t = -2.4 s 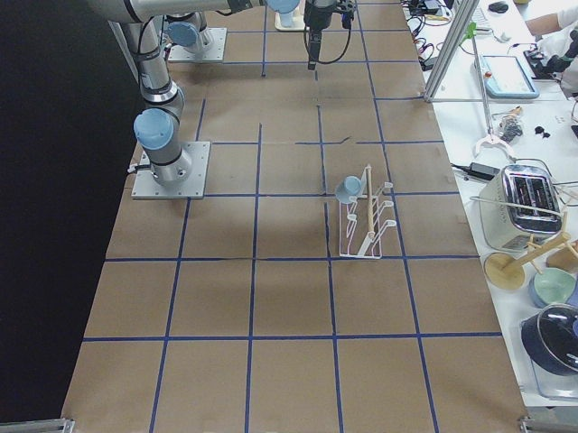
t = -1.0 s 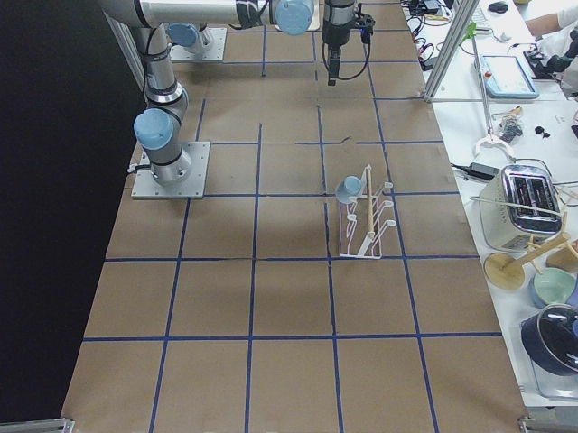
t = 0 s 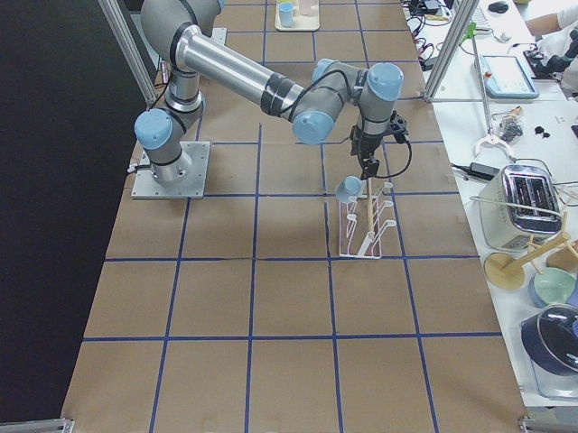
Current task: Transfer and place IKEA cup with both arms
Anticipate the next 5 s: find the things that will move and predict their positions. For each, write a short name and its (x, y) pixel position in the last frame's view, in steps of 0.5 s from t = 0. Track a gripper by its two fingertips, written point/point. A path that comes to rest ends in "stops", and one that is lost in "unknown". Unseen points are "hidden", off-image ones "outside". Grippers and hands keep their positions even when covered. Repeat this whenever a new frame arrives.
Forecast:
light blue cup: (349, 189) (349, 189) (348, 189) (348, 189) (347, 189) (347, 189) (347, 187) (348, 185) (348, 185) (349, 177) (351, 166)
robot's right gripper: (354, 155)/(363, 178) (351, 167)/(361, 190) (346, 169)/(354, 192) (346, 171)/(355, 194) (347, 173)/(356, 196) (346, 173)/(354, 196) (347, 172)/(354, 194) (346, 174)/(352, 194) (343, 175)/(349, 194) (345, 175)/(350, 192) (347, 165)/(353, 182)

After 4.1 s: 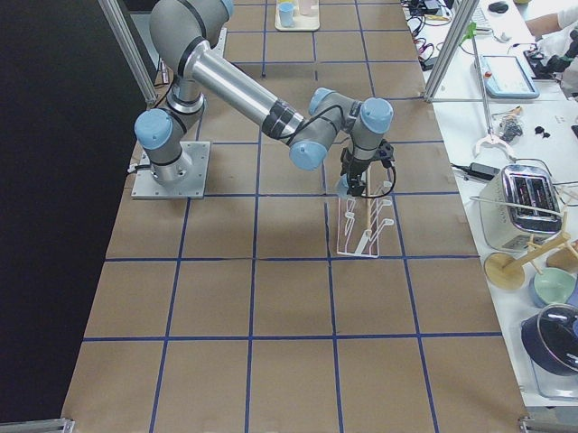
light blue cup: (348, 185) (349, 175) (351, 164) (349, 144) (337, 94) (326, 39) (320, 21) (316, 16) (312, 10) stops
robot's left gripper: outside outside outside outside outside outside outside outside outside (304, 1)/outside outside
robot's right gripper: (344, 176)/(349, 194) (345, 174)/(351, 191) (347, 162)/(353, 179) (344, 134)/(350, 151) (332, 83)/(337, 103) (318, 32)/(322, 54) (309, 9)/(312, 31) (303, 15)/(306, 35) (304, 7)/(307, 28) (304, 3)/(307, 23) (305, 3)/(307, 23)

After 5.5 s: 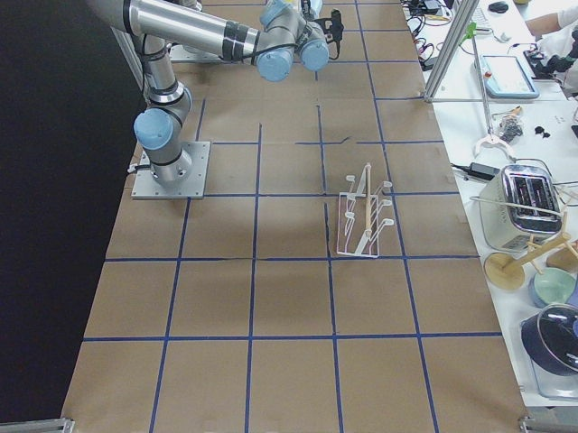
robot's left gripper: (315, 1)/outside (311, 7)/outside (312, 6)/outside (314, 5)/outside (313, 6)/outside (311, 3)/outside outside outside (308, 5)/(308, 4) (303, 19)/(303, 19) (299, 12)/(299, 12)
robot's right gripper: (305, 2)/(307, 23) (306, 1)/(308, 21) (306, 1)/(308, 21) (306, 1)/(308, 21) (306, 1)/(309, 21) (306, 1)/(309, 21) (306, 1)/(309, 21) outside/(310, 23) (315, 13)/(317, 42) (324, 50)/(323, 77) (323, 59)/(322, 82)

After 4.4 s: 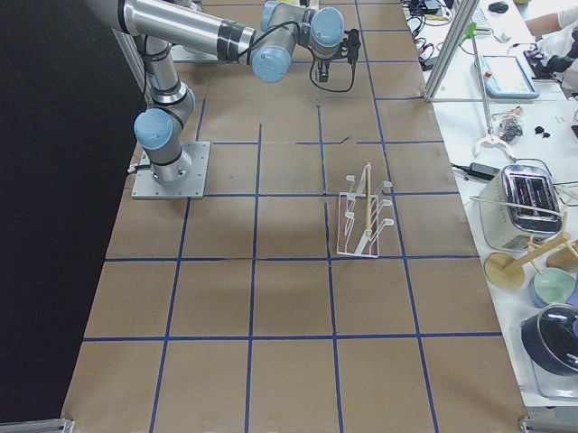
robot's left gripper: (304, 19)/(304, 19) (299, 14)/(299, 14) (302, 6)/(302, 7) (309, 8)/(309, 8) (307, 13)/(307, 13) (306, 15)/(306, 16) (307, 12)/(307, 16) outside/(308, 9) outside/(308, 1) outside outside
robot's right gripper: (323, 46)/(323, 74) (324, 60)/(323, 83) (318, 51)/(318, 70) (320, 57)/(319, 75) stops

